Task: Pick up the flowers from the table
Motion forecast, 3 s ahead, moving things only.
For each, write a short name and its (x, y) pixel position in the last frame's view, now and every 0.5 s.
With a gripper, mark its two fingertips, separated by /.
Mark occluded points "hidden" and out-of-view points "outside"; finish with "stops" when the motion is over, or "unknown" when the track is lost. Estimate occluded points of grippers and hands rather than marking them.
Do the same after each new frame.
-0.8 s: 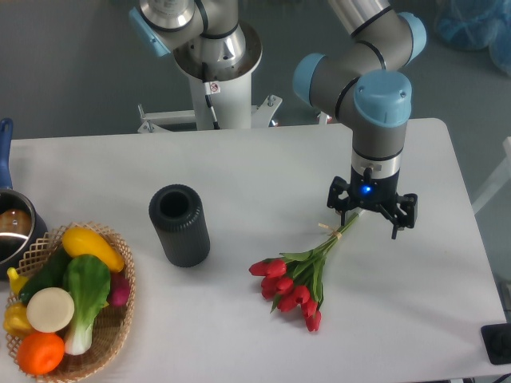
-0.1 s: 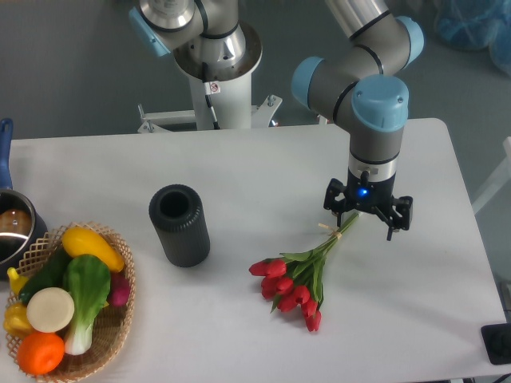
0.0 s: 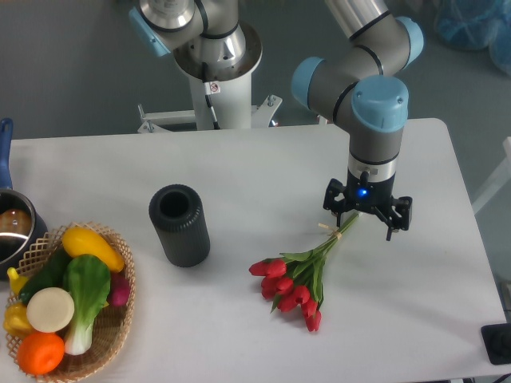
bouquet of red tulips: (303, 271) (303, 271) (303, 271) (306, 276) (321, 279) (346, 274) (364, 270)
gripper: (388, 236)/(342, 224) (370, 248)/(328, 234) (342, 260)/(305, 240) (339, 274)/(306, 255) (323, 269)/(323, 269) (360, 244)/(360, 244) (373, 243)/(373, 243)

